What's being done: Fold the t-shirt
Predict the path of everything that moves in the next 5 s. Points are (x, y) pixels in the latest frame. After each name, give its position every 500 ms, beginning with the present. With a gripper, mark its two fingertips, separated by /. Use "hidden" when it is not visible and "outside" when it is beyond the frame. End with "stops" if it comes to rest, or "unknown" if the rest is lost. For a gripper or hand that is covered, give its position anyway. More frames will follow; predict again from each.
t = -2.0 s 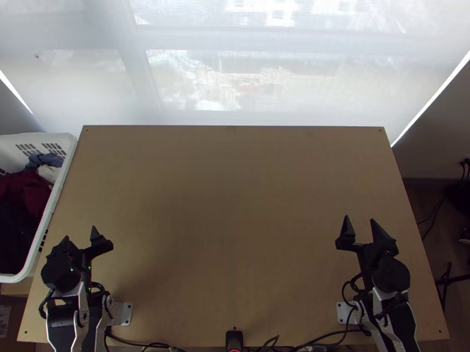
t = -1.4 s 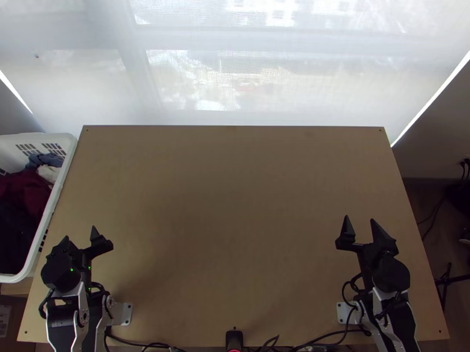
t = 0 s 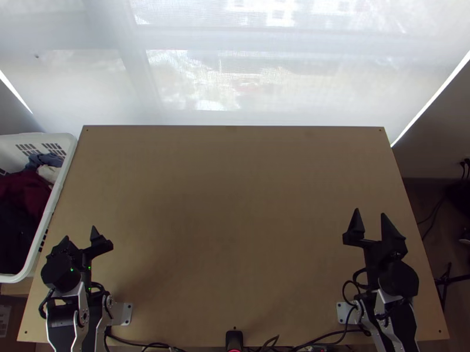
black t-shirt: (13, 238) (13, 238) (13, 238) (13, 238) (13, 238) (13, 238) (13, 238) (13, 238) (12, 233) (14, 210) (47, 169)
robot's left gripper: (69, 236)/(97, 226) (69, 236)/(97, 226) (69, 236)/(97, 226) (69, 234)/(98, 227) (63, 224)/(95, 220) (20, 202)/(46, 184) outside/(20, 194) (2, 222)/(20, 207) (14, 209)/(14, 209) outside outside
robot's right gripper: (353, 208)/(381, 213) (359, 192)/(390, 197) (336, 174)/(368, 177) (326, 171)/(358, 171) (330, 173)/(362, 174) (332, 177)/(364, 178) (333, 180)/(365, 180) (333, 184)/(366, 183) (336, 185)/(369, 184) (337, 187)/(370, 184) (339, 187)/(373, 185)

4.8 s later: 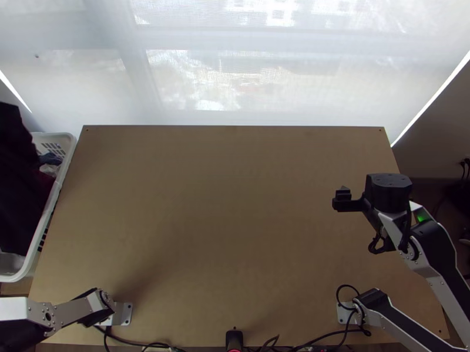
black t-shirt: (17, 188) (91, 141) (160, 147) (221, 187) (242, 214) stops
robot's left gripper: outside outside (147, 64)/(147, 64) (272, 141)/(272, 141) (308, 202)/(326, 220) (269, 196)/(292, 218) (214, 200)/(235, 219) (187, 211)/(208, 227) (177, 215)/(198, 229) (173, 211)/(194, 225) (168, 213)/(189, 227)
robot's right gripper: (338, 187)/(372, 185) (342, 187)/(376, 185) (350, 185)/(386, 184) (362, 185)/(398, 186) (367, 188)/(404, 188) (354, 210)/(388, 200) (330, 263)/(352, 241) (316, 285)/(327, 258) (311, 291)/(319, 266) (307, 279)/(314, 263) (310, 252)/(310, 252)

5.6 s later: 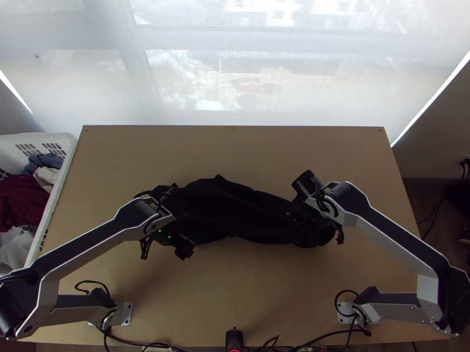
black t-shirt: (241, 213) (241, 213) (249, 213) (254, 204) (253, 185) (242, 152) (229, 122) (272, 180) (272, 224) (255, 230) (244, 212)
robot's left gripper: (170, 238)/(188, 253) (182, 234)/(201, 248) (195, 233)/(203, 239) (192, 217)/(193, 218) (160, 162)/(161, 163) (131, 112)/(132, 112) (73, 82)/(75, 83) (114, 169)/(115, 170) (154, 248)/(154, 250) (167, 220)/(168, 220) (159, 193)/(162, 194)
robot's right gripper: (309, 227)/(309, 227) (310, 223)/(310, 223) (314, 222)/(314, 222) (318, 209)/(318, 209) (333, 163)/(333, 163) (356, 112)/(356, 112) (399, 74)/(399, 74) (421, 97)/(421, 97) (350, 171)/(350, 171) (308, 167)/(308, 166) (300, 138)/(300, 138)

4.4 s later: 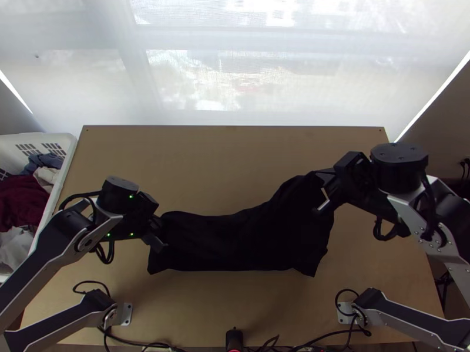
black t-shirt: (257, 233) (246, 215) (242, 208) (242, 208) (242, 208) (253, 204) (254, 197) (247, 203) (241, 238) (237, 258) (235, 258)
robot's left gripper: (167, 227)/(167, 228) (161, 196)/(162, 196) (159, 199)/(176, 206) (177, 219)/(192, 230) (190, 222)/(192, 223) (188, 205)/(188, 205) (164, 175)/(164, 175) (142, 199)/(142, 199) (151, 256)/(151, 256) (173, 258)/(175, 260) (178, 253)/(184, 260)
robot's right gripper: (311, 175)/(311, 174) (302, 140)/(302, 140) (294, 141)/(295, 141) (292, 145)/(292, 145) (296, 151)/(296, 151) (311, 149)/(311, 149) (344, 136)/(344, 136) (359, 139)/(359, 139) (342, 179)/(342, 179) (318, 202)/(318, 202) (316, 197)/(316, 197)

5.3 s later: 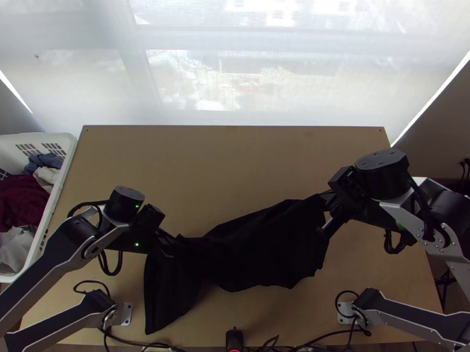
black t-shirt: (235, 257) (235, 253) (237, 216) (231, 169) (221, 165) (230, 202) (246, 226) (238, 222) (237, 218) (236, 208) (233, 197)
robot's left gripper: (180, 246)/(186, 252) (180, 235)/(180, 235) (135, 166)/(135, 166) (67, 113)/(67, 113) outside (21, 156)/(21, 156) (113, 180)/(113, 180) (140, 165)/(140, 165) (145, 153)/(145, 153) (151, 145)/(151, 145) (154, 130)/(154, 130)
robot's right gripper: (317, 197)/(317, 196) (322, 189)/(322, 189) (356, 152)/(356, 152) (411, 108)/(411, 108) outside outside (380, 161)/(380, 161) (323, 143)/(323, 142) (307, 128)/(307, 128) (304, 120)/(304, 120) (297, 111)/(297, 111)

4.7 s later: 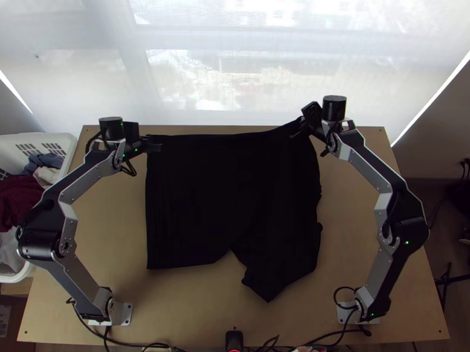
black t-shirt: (235, 205) (232, 191) (232, 195) (232, 203) (233, 208) stops
robot's left gripper: (153, 139)/(153, 139) (152, 126)/(152, 126) (150, 134)/(150, 134) (152, 152)/(152, 152) (152, 172)/(152, 172) (155, 193)/(156, 193) (142, 210)/(158, 212) (144, 237)/(160, 242) (148, 243)/(160, 247) stops
robot's right gripper: (301, 117)/(301, 117) (296, 109)/(296, 109) (304, 121)/(304, 121) (306, 144)/(307, 144) (304, 168)/(304, 168) (302, 182)/(304, 181) (298, 190)/(320, 175) (302, 199)/(325, 182) (292, 229)/(311, 206) (287, 249)/(302, 222) (286, 254)/(300, 228)

